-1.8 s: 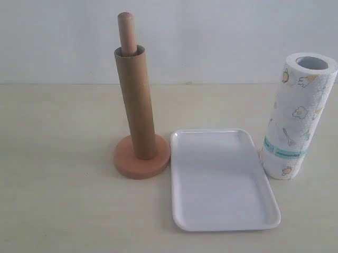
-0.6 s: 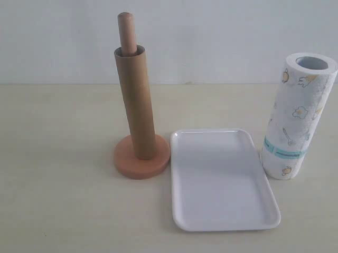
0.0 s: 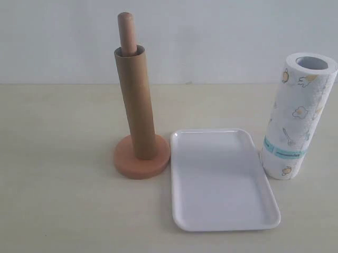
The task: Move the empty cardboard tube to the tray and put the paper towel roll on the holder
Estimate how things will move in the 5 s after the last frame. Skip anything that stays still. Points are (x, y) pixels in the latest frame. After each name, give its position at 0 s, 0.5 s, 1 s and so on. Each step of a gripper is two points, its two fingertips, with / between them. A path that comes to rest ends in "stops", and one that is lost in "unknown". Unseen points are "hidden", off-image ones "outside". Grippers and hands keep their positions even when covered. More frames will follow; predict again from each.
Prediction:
brown cardboard tube: (136, 102) (136, 102) (136, 102) (136, 102) (136, 102) (136, 102) (136, 98) (128, 44) (130, 33) (134, 36) (146, 49)
robot's left gripper: outside (57, 125)/(59, 127) (91, 122)/(113, 137) (115, 106)/(132, 118) (125, 88)/(141, 102) (134, 80)/(151, 96) (137, 81)/(148, 92) (124, 13)/(139, 22) outside outside outside

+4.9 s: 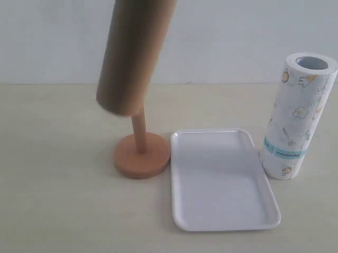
brown cardboard tube: (138, 38) (176, 93) (213, 148) (216, 150) (218, 152) (224, 154) (236, 155) (248, 157) (253, 158) stops
robot's left gripper: outside (189, 57)/(217, 46) (198, 115)/(221, 101) (201, 129)/(225, 118) (202, 132)/(225, 121) (206, 126)/(229, 115) (201, 129)/(230, 114) (222, 111)/(224, 110) (270, 105)/(273, 105) (150, 123)/(153, 124) outside

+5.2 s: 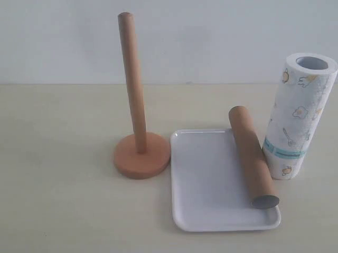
robot's right gripper: outside outside outside outside outside outside outside outside outside outside (335, 126)/(336, 126)

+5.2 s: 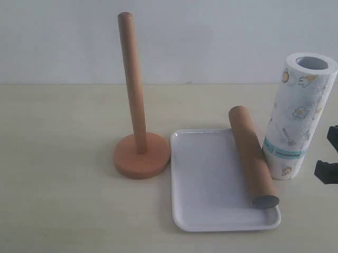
brown cardboard tube: (253, 158) (253, 158) (253, 158) (253, 158) (253, 158) (253, 158) (247, 159) (231, 159) (215, 159) (200, 160) (192, 160)
printed white paper towel roll: (297, 115) (297, 115) (297, 115) (297, 115) (297, 115) (295, 113) (294, 114) (306, 89) (318, 63) (313, 35) (228, 19)
robot's right gripper: (333, 131)/(334, 131) (332, 148)/(333, 148) (293, 142)/outside (285, 125)/outside (280, 111)/(332, 103) (271, 93)/(321, 84) (281, 88)/(318, 85) (298, 82)/(336, 86) (304, 73)/outside outside outside

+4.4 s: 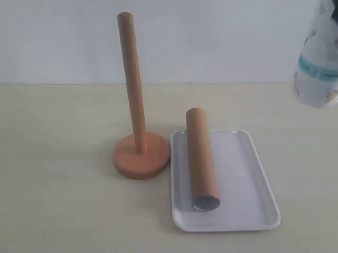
brown cardboard tube: (202, 160) (194, 160) (186, 160) stops
printed white paper towel roll: (330, 38) (245, 22) (160, 6) (128, 6) (128, 9) (127, 12) (118, 11) (120, 28) (139, 66) (142, 92) (141, 93)
robot's right gripper: outside outside outside outside outside outside outside outside (121, 30)/(161, 25) (124, 62)/(160, 56) (124, 62)/(161, 56)

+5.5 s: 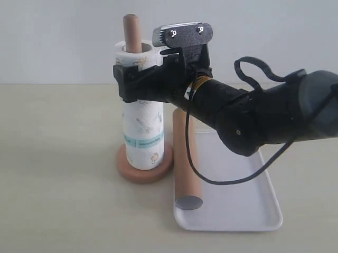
robot's right gripper: (121, 70)/(166, 62) (117, 57)/(166, 48) outside outside outside outside outside outside outside outside outside

